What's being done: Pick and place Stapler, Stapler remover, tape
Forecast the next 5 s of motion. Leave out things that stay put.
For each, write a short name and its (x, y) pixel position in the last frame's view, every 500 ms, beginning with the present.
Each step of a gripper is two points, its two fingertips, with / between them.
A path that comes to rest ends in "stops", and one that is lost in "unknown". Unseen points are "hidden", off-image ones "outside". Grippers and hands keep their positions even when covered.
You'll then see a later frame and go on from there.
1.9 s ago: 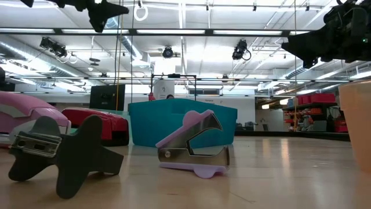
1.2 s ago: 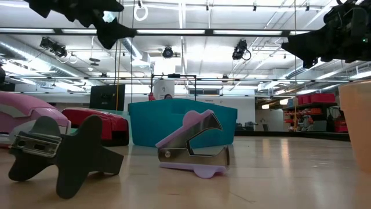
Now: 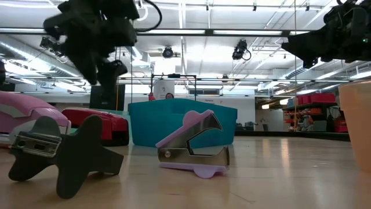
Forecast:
red stapler: (94, 127) (94, 127) (94, 127) (94, 127) (95, 126) (99, 118) (109, 97) (118, 76) (114, 80) (108, 92) (107, 102)
robot's left gripper: (111, 97)/(93, 86) (104, 115)/(78, 112) (97, 128)/(67, 126) (94, 128)/(73, 127) (92, 127)/(77, 126) (82, 123)/(67, 120) (83, 97)/(70, 92) (116, 72)/(112, 69) (112, 82)/(116, 81) (105, 95)/(110, 95) (102, 104)/(107, 106)

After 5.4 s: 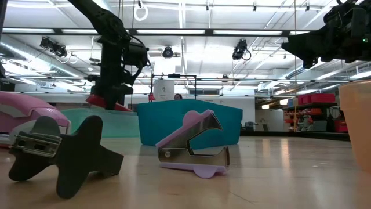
red stapler: (107, 108) (106, 107) (104, 105) (104, 105) (104, 113) (104, 124) (104, 128) stops
robot's left gripper: (105, 107)/(110, 111) (104, 107)/(109, 110) (103, 105)/(108, 108) (103, 106)/(109, 108) (102, 105)/(109, 108) (101, 103)/(110, 106) (111, 85)/(114, 84) (107, 67)/(99, 57) (73, 47)/(41, 27) (60, 49)/(10, 26) (51, 94)/outside

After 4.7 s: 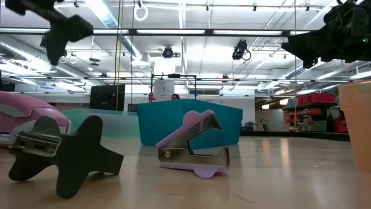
pink and white stapler: (26, 118) (26, 118) (26, 118) (27, 118) (31, 116) (70, 99) (93, 87) (112, 77) (117, 85) (122, 96) (123, 111)
robot's left gripper: (54, 64)/outside (47, 108)/outside (37, 118)/outside (25, 117)/outside (29, 113)/(1, 108) (66, 96)/(50, 90) (90, 75)/(82, 72) (104, 75)/(108, 74) (110, 78)/(117, 77) (116, 99)/(123, 100) (118, 106)/(126, 106)

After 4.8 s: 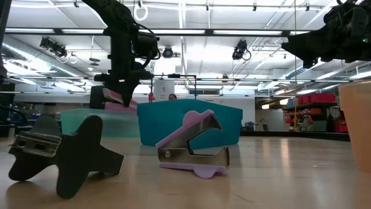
pink and white stapler: (124, 105) (122, 119) stops
robot's left gripper: (119, 106)/(126, 106) (117, 105)/(129, 106) (121, 92)/(133, 90) (120, 66)/(120, 55) (74, 41)/(41, 14) (35, 89)/outside (16, 115)/outside outside outside outside (51, 98)/(35, 97)

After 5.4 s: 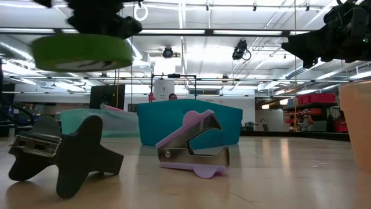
green tape roll: (82, 53) (163, 34) (182, 23) (200, 11) (201, 8) (201, 7) (202, 6) (203, 3) (205, 1) (206, 1) hidden
robot's left gripper: (119, 64)/(110, 63) (171, 41)/(170, 39) (198, 23)/(198, 19) (200, 20)/(201, 16) (202, 17)/(203, 13) (202, 16)/(203, 12) (203, 16)/(204, 12) (206, 9)/(208, 5) (210, 1)/outside outside outside
robot's right gripper: (286, 41)/(281, 46) (286, 41)/(281, 46) (286, 41)/(281, 46) (286, 41)/(281, 46) (288, 23)/(283, 32) (294, 5)/(290, 16) outside/(290, 2) outside outside outside outside

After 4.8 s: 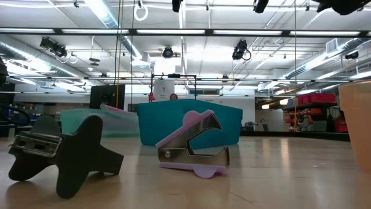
green tape roll: hidden hidden (205, 0) (205, 0) (205, 0) (205, 0) (206, 1) (205, 1) (211, 1) (221, 1) (232, 1)

